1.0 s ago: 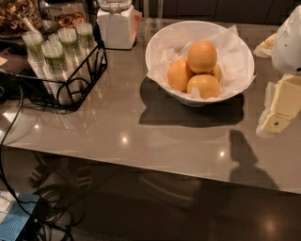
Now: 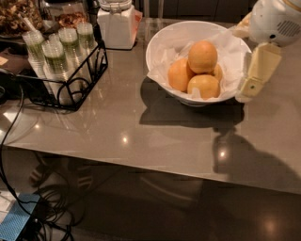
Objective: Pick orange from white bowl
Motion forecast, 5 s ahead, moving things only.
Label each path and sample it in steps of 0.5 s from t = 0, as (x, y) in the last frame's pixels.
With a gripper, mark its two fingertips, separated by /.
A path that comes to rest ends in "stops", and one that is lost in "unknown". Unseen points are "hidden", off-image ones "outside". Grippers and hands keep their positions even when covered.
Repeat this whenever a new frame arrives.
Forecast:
orange: (202, 57) (202, 57) (202, 57) (202, 57) (202, 57) (202, 57) (202, 57) (202, 56) (201, 53) (217, 43) (240, 44)
robot gripper: (241, 98)/(234, 33) (232, 82)/(225, 24) (230, 78)/(224, 20) (218, 75)/(212, 25) (210, 75)/(205, 32) (205, 74)/(202, 37) (200, 73)/(200, 41) (196, 71)/(198, 42) (196, 69)/(198, 40) (212, 60)/(212, 29) (233, 64)/(230, 29)

